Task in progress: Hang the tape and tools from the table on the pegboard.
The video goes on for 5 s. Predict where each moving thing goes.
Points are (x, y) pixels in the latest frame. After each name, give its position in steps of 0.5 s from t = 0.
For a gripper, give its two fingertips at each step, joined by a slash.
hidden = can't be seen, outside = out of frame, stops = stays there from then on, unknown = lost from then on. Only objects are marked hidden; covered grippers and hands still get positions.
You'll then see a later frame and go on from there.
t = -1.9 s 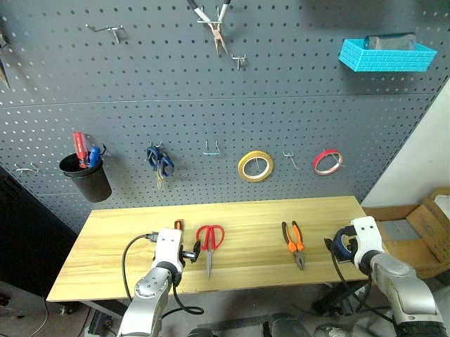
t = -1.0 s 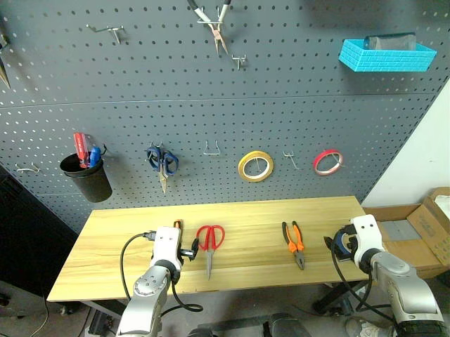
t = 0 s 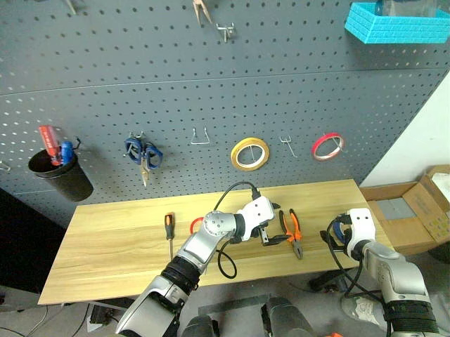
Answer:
blue tape roll: (347, 229) (348, 219) (349, 216) (349, 216) (336, 203) (312, 180) (293, 161) (287, 163) (286, 159) (295, 152) (301, 149)
orange and black pliers: (292, 233) (292, 225) (292, 222) (294, 222) (295, 226) (293, 230) (292, 234) (291, 234) (292, 231) (295, 228) (299, 227)
red-handled scissors: (205, 238) (202, 232) (201, 230) (203, 229) (205, 232) (205, 237) (205, 242) (205, 243) (205, 238) (208, 234) (212, 231)
black and orange screwdriver: (170, 237) (166, 232) (165, 229) (166, 228) (169, 231) (170, 238) (172, 243) (172, 244) (171, 238) (173, 233) (176, 229)
left gripper: (281, 206)/(290, 237) (282, 206)/(293, 239) (284, 206)/(296, 239) (289, 205)/(300, 236) (276, 197)/(290, 225) (255, 189)/(273, 213) (239, 183)/(260, 204) (243, 187)/(263, 209) (240, 229)/(256, 255) (238, 234)/(255, 260) (234, 229)/(253, 253)
right gripper: (320, 232)/(350, 224) (326, 225)/(354, 218) (329, 222)/(353, 217) (337, 222)/(350, 218) (322, 211)/(331, 207) (296, 193)/(304, 187) (276, 179)/(283, 172) (269, 199)/(293, 181) (271, 220)/(292, 206) (282, 218)/(299, 209) (281, 209)/(292, 204)

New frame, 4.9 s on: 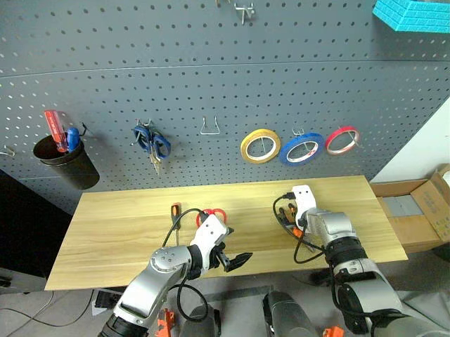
blue tape roll: (302, 149) (301, 150) (301, 150) (305, 151) (310, 153) stops
orange and black pliers: (299, 227) (300, 227) (268, 204) (251, 163) (235, 122) (224, 90) (221, 69) (218, 48) (221, 94) (224, 114) (222, 115)
left gripper: (234, 230)/(253, 253) (235, 225)/(253, 249) (227, 227)/(249, 247) (210, 205)/(235, 221) (193, 183)/(222, 194) (183, 168)/(214, 178) (183, 166)/(214, 176) (184, 164)/(214, 173) (182, 166)/(213, 176) (182, 167)/(213, 176) (180, 194)/(213, 200)
right gripper: (280, 209)/(292, 204) (285, 206)/(295, 204) (250, 185)/(259, 180) (233, 146)/(250, 138) (217, 106)/(241, 97) (205, 75)/(234, 65) (201, 51)/(232, 42) (196, 27)/(231, 18) (204, 79)/(232, 72) (211, 121)/(236, 118) (223, 156)/(248, 141)

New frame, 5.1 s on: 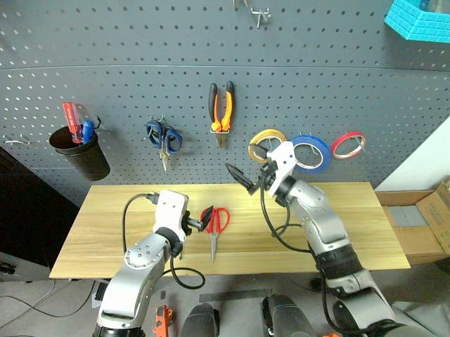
blue tape roll: (309, 154) (307, 154) (307, 154) (307, 154) (306, 154) (307, 157) (306, 159) (305, 160) stops
orange and black pliers: (221, 114) (221, 114) (221, 115) (221, 116) (220, 116) (222, 118) (223, 121) (223, 123) stops
red-handled scissors: (214, 230) (214, 230) (215, 229) (215, 227) (211, 222) (202, 196) (174, 164) (151, 160) (154, 165) (159, 157) (165, 153)
left gripper: (180, 201)/(213, 206) (183, 229)/(215, 234) (191, 235)/(217, 240) (204, 235)/(213, 237) (202, 229)/(208, 232) (188, 206)/(194, 209) (160, 177)/(167, 180) (140, 176)/(149, 179) (143, 180)/(152, 182) (148, 172)/(157, 174) (140, 172)/(170, 177)
right gripper: (226, 164)/(251, 145) (238, 224)/(249, 196) (242, 248)/(247, 217) (241, 246)/(247, 216) (243, 241)/(250, 211) (239, 202)/(257, 176) (235, 177)/(254, 154) (232, 175)/(252, 150) (231, 177)/(251, 152) stops

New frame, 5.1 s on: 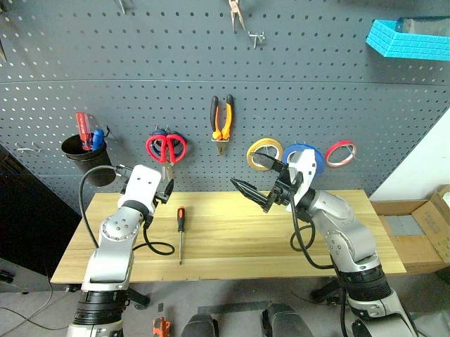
blue tape roll: (303, 161) (304, 161) (304, 154) (303, 153) (306, 155) (316, 159) (319, 161) (315, 160) (311, 160) stops
orange and black pliers: (221, 125) (222, 125) (217, 116) (216, 115) (220, 115) (232, 116) (236, 118) (232, 118) (227, 118) stops
red-handled scissors: (167, 153) (167, 152) (157, 147) (156, 147) (161, 147) (173, 144) (177, 145) (173, 146) stops
black and orange screwdriver: (181, 231) (181, 231) (178, 227) (177, 227) (157, 203) (103, 148) (68, 85) (74, 77) (79, 109) (91, 139) (98, 144)
left gripper: (138, 173)/(173, 178) (158, 210)/(193, 213) (166, 211)/(195, 213) (169, 211)/(188, 211) (152, 190)/(162, 192) (95, 137)/(108, 141) (56, 69)/(70, 69) (64, 59)/(77, 57) (71, 89)/(83, 86) (55, 99)/(90, 96) (71, 124)/(124, 124)
right gripper: (230, 178)/(251, 153) (215, 209)/(229, 178) (210, 225)/(220, 192) (214, 225)/(224, 192) (209, 216)/(220, 184) (194, 195)/(211, 162) (177, 179)/(196, 147) (171, 172)/(192, 141) (171, 171)/(193, 141) (173, 169)/(195, 141) (223, 190)/(243, 165)

